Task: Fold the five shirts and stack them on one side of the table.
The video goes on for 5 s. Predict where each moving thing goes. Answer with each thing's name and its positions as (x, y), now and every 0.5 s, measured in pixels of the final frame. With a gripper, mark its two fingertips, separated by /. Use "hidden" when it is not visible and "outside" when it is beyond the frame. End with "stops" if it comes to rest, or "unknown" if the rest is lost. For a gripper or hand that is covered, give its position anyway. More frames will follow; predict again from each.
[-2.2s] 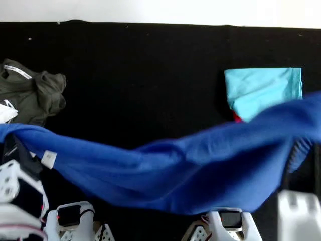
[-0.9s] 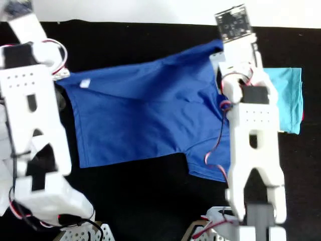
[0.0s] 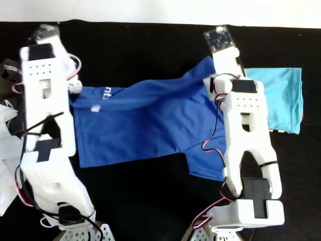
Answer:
blue T-shirt with white print: (164, 120) (163, 123) (162, 125) (161, 129) stops
left gripper: (72, 102)/(68, 103) (75, 123)/(71, 123) (77, 134)/(73, 134) (83, 148)/(79, 148) (83, 151)/(79, 150) (83, 151)/(79, 150) (84, 151)/(80, 150) (84, 151)/(80, 150) (90, 150)/(80, 150) (88, 137)/(72, 140) (81, 126)/(70, 128)
right gripper: (224, 90)/(228, 89) (224, 107)/(228, 106) (227, 119)/(231, 118) (230, 142)/(234, 141) (231, 146)/(235, 145) (236, 151)/(240, 150) (236, 156)/(240, 154) stops

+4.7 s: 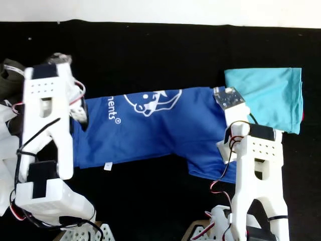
dark olive shirt: (28, 98) (28, 98) (28, 98) (21, 94) (22, 95) (22, 96) stops
left gripper: (85, 131)/(67, 134) (78, 122)/(73, 123) (81, 117)/(77, 117) (25, 109)/(21, 111) (24, 110)/(20, 112) (36, 112)/(32, 114) (64, 130)/(60, 130) (78, 152)/(74, 151) stops
right gripper: (236, 157)/(240, 155) (234, 156)/(244, 153) (234, 151)/(245, 148) (234, 152)/(244, 149) (217, 155)/(223, 153) (206, 156)/(210, 154) (208, 149)/(212, 147) (211, 141)/(215, 139) (206, 151)/(210, 149) (205, 165)/(209, 163) (205, 164)/(209, 162)

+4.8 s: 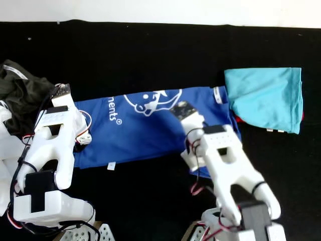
right gripper: (205, 165)/(209, 163) (205, 162)/(209, 160) (206, 158)/(210, 156) (206, 153)/(210, 151) (206, 155)/(210, 153) (206, 157)/(210, 155) (206, 156)/(210, 154) (207, 155)/(211, 153) (206, 159)/(210, 157) (205, 158)/(209, 156) (205, 156)/(209, 154)

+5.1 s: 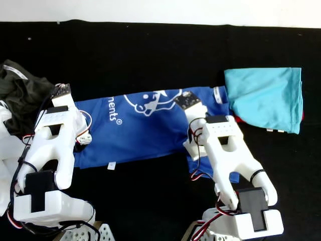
right gripper: (205, 156)/(209, 154) (205, 155)/(209, 153) (205, 154)/(210, 152) (205, 154)/(209, 152) (204, 154)/(208, 152) (204, 150)/(208, 148) (203, 146)/(207, 144) (205, 146)/(209, 144) (208, 154)/(212, 152) (210, 164)/(214, 162) (215, 163)/(219, 161)

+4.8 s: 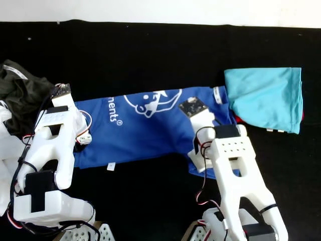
right gripper: (210, 166)/(214, 164) (223, 159)/(227, 157) (233, 151)/(237, 150) (232, 152)/(236, 151) (236, 153)/(240, 152) (238, 160)/(242, 159) (239, 167)/(243, 165) (238, 162)/(242, 160) (232, 157)/(236, 155) (233, 152)/(237, 151) (228, 155)/(232, 153)

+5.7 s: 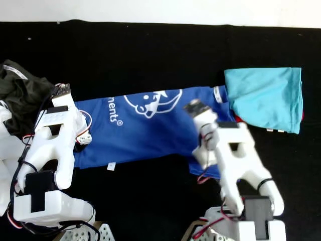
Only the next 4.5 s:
right gripper: (214, 166)/(218, 164) (210, 168)/(214, 166) (207, 171)/(211, 168) (205, 171)/(209, 169) (208, 165)/(212, 163) (211, 159)/(215, 157) (209, 159)/(213, 157) (205, 163)/(209, 161) (205, 165)/(209, 163) (208, 158)/(212, 156)

